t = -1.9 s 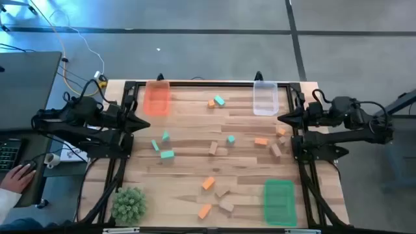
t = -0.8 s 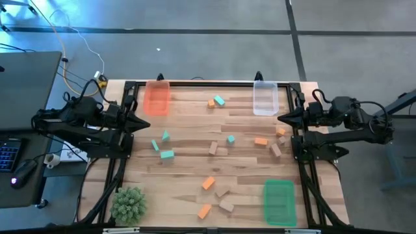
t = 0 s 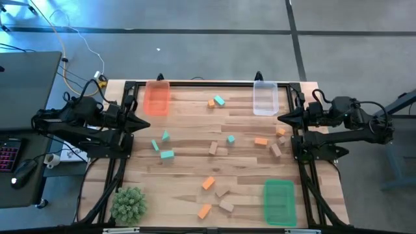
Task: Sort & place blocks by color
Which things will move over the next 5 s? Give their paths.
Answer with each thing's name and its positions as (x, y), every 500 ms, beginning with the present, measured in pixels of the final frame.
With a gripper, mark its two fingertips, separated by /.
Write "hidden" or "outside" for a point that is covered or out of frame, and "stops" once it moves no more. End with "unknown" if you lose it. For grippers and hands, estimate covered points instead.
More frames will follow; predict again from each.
robot's left gripper: (151, 126)/(151, 126) (151, 126)/(151, 126) (152, 120)/(152, 120) (152, 120)/(152, 120) (152, 120)/(152, 120) (154, 119)/(154, 120) (165, 115)/(165, 121) (168, 132)/(168, 140) (170, 144)/(170, 150) (169, 149)/(170, 157) (168, 151)/(169, 159)

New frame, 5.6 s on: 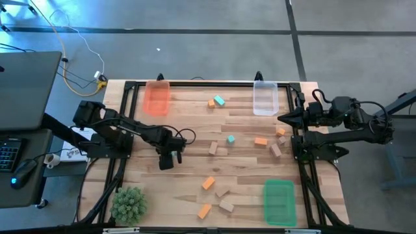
teal rectangular block: hidden hidden (183, 127) hidden hidden hidden hidden hidden (159, 107) stops
robot's left gripper: (167, 153)/(167, 158) (171, 154)/(172, 157) (180, 127)/(183, 130) (169, 101)/(173, 103) (156, 100)/(160, 101) (155, 105)/(159, 106) (155, 106)/(160, 107) (157, 105)/(161, 106) (155, 105)/(163, 106) (160, 103)/(168, 104) (172, 104)/(179, 107)
robot's right gripper: (277, 118)/(277, 118) (277, 118)/(277, 118) (277, 118)/(277, 118) (277, 118)/(277, 118) (277, 110)/(277, 110) (273, 102)/(273, 102) (260, 104)/(260, 104) (255, 106)/(255, 106) (256, 106)/(257, 103) (260, 120)/(262, 116) (262, 133)/(264, 128)

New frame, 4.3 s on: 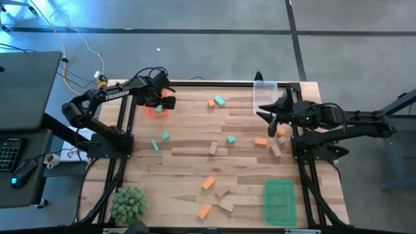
robot's left gripper: (158, 106)/(166, 107) (167, 102)/(174, 104) (174, 106)/(181, 110) (172, 105)/(178, 108) (173, 107)/(178, 112) (173, 106)/(178, 112) stops
robot's right gripper: (256, 113)/(259, 108) (263, 129)/(265, 124) (264, 141)/(265, 136) (263, 138)/(264, 133) (262, 144)/(263, 139) (261, 144)/(262, 140) (260, 143)/(262, 136) (256, 144)/(257, 137) (257, 146)/(258, 141) (254, 138)/(256, 135) (250, 102)/(253, 100)

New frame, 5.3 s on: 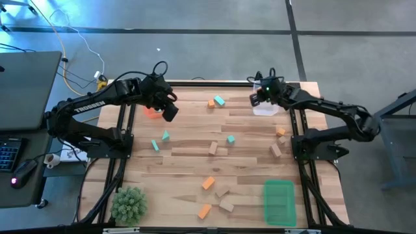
robot's left gripper: (173, 104)/(178, 110) (174, 103)/(179, 108) (179, 100)/(185, 104) (180, 104)/(186, 108) (189, 103)/(193, 107) (184, 86)/(189, 89) (192, 78)/(196, 81) (207, 97)/(211, 101) (209, 119)/(214, 122) (204, 135)/(212, 141) (205, 142)/(214, 147)
robot's right gripper: (258, 90)/(262, 89) (260, 98)/(264, 97) (260, 101)/(264, 100) (258, 96)/(265, 95) (257, 94)/(263, 92) (257, 97)/(263, 94) (256, 100)/(262, 97) (257, 105)/(263, 101) stops

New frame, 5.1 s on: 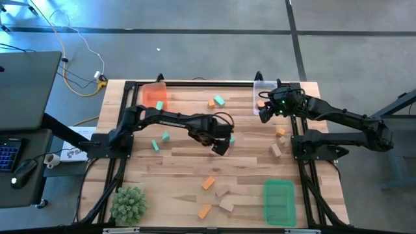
plain wooden rectangular block: (213, 148) (213, 148) hidden hidden hidden (229, 147) (237, 148) (242, 143) (246, 137) stops
robot's left gripper: (206, 143)/(215, 148) (209, 147)/(217, 152) (208, 149)/(216, 154) (209, 155)/(212, 158) (216, 151)/(218, 154) (225, 147)/(227, 150) (235, 151)/(237, 155) (242, 144)/(243, 148) (247, 140)/(248, 144) (245, 137)/(247, 141) (240, 137)/(244, 144)
robot's right gripper: (258, 107)/(264, 104) (258, 108)/(264, 104) (258, 108)/(264, 104) (255, 111)/(260, 107) (249, 128)/(248, 122) (249, 137)/(245, 131) (249, 136)/(244, 129) (248, 138)/(243, 129) (248, 139)/(243, 130) (245, 139)/(243, 136) (245, 143)/(244, 140)

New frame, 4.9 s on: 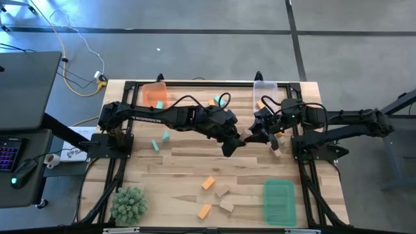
plain wooden rectangular block: (246, 135) (256, 149) (269, 165) hidden hidden hidden hidden (274, 194) stops
robot's left gripper: (242, 137)/(245, 144) (234, 136)/(237, 144) (224, 136)/(227, 144) (219, 131)/(223, 139) (204, 122)/(208, 130) (184, 122)/(188, 131) (169, 127)/(173, 134) (161, 129)/(167, 135) (162, 132)/(168, 137) (161, 135)/(167, 140) (162, 135)/(166, 139)
robot's right gripper: (244, 141)/(243, 138) (254, 157)/(254, 154) (270, 176)/(270, 172) (280, 188)/(281, 185) (277, 195)/(278, 191) (276, 194)/(279, 191) (274, 195)/(278, 189) (270, 191)/(275, 186) (266, 178)/(270, 174) (263, 174)/(267, 170) (260, 170)/(265, 166)

